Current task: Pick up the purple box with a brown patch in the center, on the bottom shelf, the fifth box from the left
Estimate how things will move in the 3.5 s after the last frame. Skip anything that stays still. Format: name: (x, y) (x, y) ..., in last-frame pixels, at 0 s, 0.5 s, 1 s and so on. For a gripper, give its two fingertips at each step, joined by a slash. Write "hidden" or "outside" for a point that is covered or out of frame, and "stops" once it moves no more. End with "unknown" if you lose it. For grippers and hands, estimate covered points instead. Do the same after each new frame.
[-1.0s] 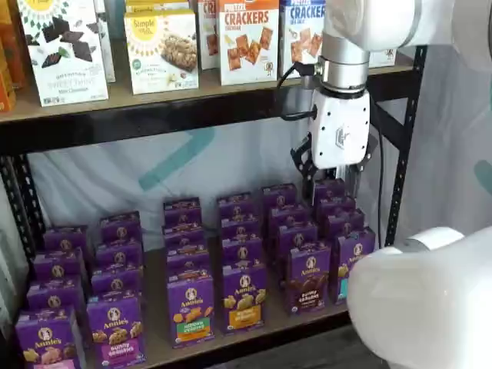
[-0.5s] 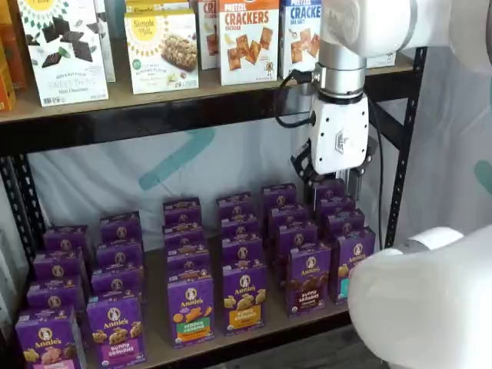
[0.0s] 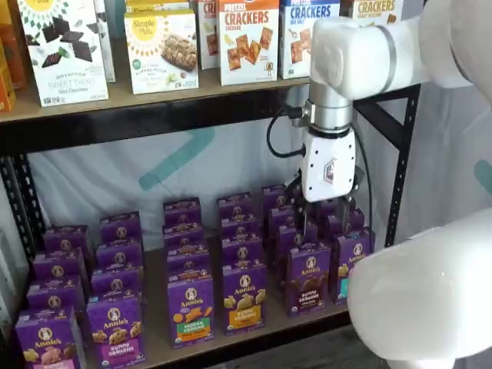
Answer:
robot gripper: (303, 238)/(344, 232) (298, 251)/(337, 244) (294, 261)/(331, 253) (293, 268)/(331, 261) (291, 273)/(327, 265) (287, 271)/(322, 264) (291, 269)/(323, 262) (292, 263)/(322, 257)

